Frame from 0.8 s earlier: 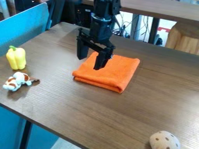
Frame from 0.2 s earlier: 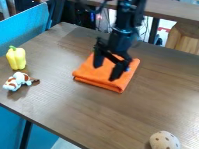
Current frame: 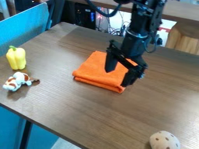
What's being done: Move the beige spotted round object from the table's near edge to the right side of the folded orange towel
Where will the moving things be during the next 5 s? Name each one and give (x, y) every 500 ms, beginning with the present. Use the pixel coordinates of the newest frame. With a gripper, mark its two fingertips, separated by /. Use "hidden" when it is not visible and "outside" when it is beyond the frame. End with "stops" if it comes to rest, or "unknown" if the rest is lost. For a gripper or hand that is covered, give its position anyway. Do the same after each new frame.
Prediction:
beige spotted round plush: (165, 142) (165, 142) (165, 142) (165, 142) (165, 142) (165, 143) (164, 132) (160, 104) (156, 76) (154, 86) (149, 87)
black robot gripper: (109, 72)/(124, 86) (134, 88)/(153, 103) (150, 104)/(170, 121) (149, 122)/(170, 138) (150, 136)/(170, 148) (151, 139)/(168, 148) (150, 129)/(164, 138) (147, 101)/(160, 110) (145, 73)/(156, 82) (144, 83)/(156, 91) (136, 83)/(153, 93)

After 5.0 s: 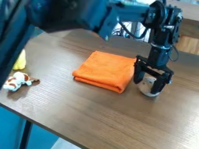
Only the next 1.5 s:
black robot gripper: (136, 83)/(153, 93) (123, 70)/(142, 82) (68, 74)/(85, 88) (10, 69)/(20, 82)

